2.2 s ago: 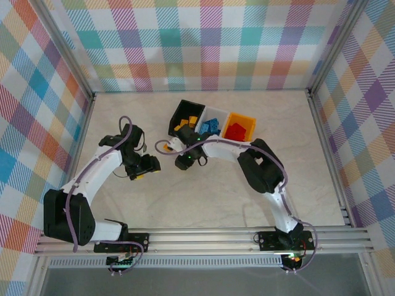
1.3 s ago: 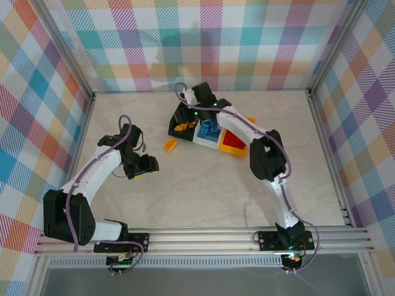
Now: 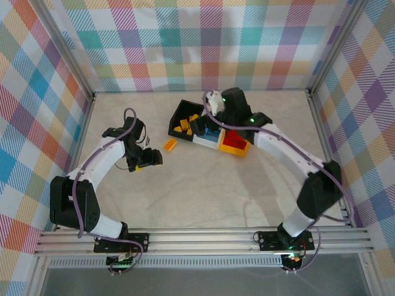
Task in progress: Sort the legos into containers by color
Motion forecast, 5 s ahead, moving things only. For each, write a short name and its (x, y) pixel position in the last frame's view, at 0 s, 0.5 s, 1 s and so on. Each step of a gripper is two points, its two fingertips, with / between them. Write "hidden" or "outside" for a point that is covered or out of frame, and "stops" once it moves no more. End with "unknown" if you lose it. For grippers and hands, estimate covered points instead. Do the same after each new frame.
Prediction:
long orange lego brick: (170, 145) (170, 145) hidden hidden hidden hidden hidden hidden (170, 152) (174, 131) (183, 113)
robot's left gripper: (143, 168)/(158, 164) (153, 151)/(171, 153) (161, 141)/(177, 149) (165, 146)/(173, 150) (167, 147)/(172, 149) (167, 150)/(172, 152) (168, 160)/(173, 163) (167, 164)/(173, 165) (168, 159)/(173, 160) (172, 138)/(178, 138) (180, 120)/(186, 120)
robot's right gripper: (191, 124)/(209, 114) (214, 151)/(232, 143) (218, 152)/(237, 145) (216, 151)/(235, 145) (215, 150)/(234, 145) (215, 151)/(234, 145) (216, 154)/(235, 151) (216, 155)/(235, 154) (214, 156)/(233, 155) (217, 159)/(236, 158) (220, 162)/(239, 160)

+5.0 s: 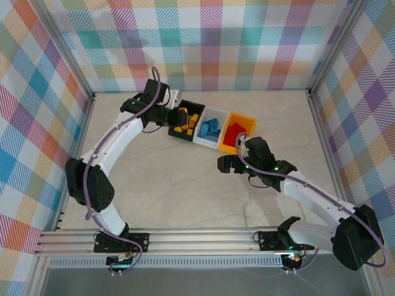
long orange lego brick: (183, 113) (184, 112) (184, 111) (186, 111) (187, 115) (189, 119) (189, 122) stops
robot's left gripper: (180, 120)/(186, 120) (184, 111)/(190, 110) (181, 109)/(187, 108) (181, 112)/(187, 111) (183, 114)/(188, 113) (183, 115)/(189, 114) (180, 116)/(192, 114) (176, 117)/(194, 114) (164, 127)/(184, 126) (144, 138)/(166, 140) (133, 134)/(157, 134)
robot's right gripper: (220, 162)/(239, 160) (223, 164)/(242, 162) (226, 166)/(246, 164) (228, 168)/(248, 167) (229, 169)/(249, 169) (230, 170)/(250, 170) (229, 170)/(250, 170) (229, 171)/(249, 170) (226, 170)/(246, 168) (222, 153)/(242, 149) (239, 139)/(262, 134)

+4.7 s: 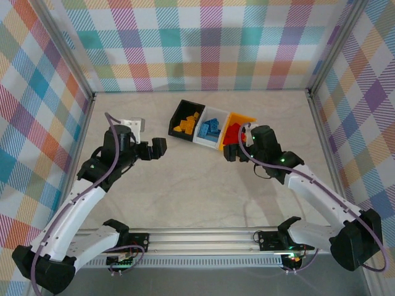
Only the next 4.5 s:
robot's left gripper: (140, 139)/(163, 140) (127, 136)/(152, 136) (124, 145)/(148, 148) (118, 147)/(143, 147) (117, 149)/(140, 147) (121, 148)/(142, 146) (127, 145)/(148, 144) stops
robot's right gripper: (227, 148)/(248, 144) (254, 132)/(279, 129) (276, 128)/(300, 130) (268, 134)/(289, 137) (264, 137)/(284, 139) (263, 137)/(282, 139) (261, 139)/(281, 141) (258, 143)/(277, 142) (258, 146)/(278, 144) (259, 141)/(278, 140)

